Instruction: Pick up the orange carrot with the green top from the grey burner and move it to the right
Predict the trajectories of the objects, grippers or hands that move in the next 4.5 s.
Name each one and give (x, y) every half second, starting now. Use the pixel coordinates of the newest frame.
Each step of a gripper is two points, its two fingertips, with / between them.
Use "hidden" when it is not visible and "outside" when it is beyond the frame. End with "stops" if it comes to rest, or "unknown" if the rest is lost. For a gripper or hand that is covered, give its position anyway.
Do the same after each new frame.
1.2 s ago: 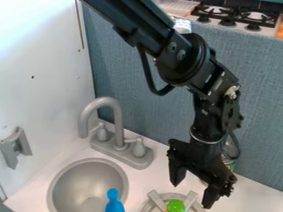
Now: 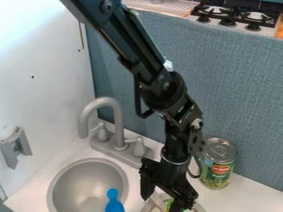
orange carrot with green top: (175, 208) (175, 208) (175, 208) (174, 208) (173, 208) (187, 205) hidden hidden hidden hidden
black robot gripper: (145, 199)/(172, 210) (150, 202)/(178, 210) (155, 205)/(183, 210) (159, 209)/(187, 210) (162, 210)/(183, 210) (176, 205)/(199, 210) outside outside outside outside

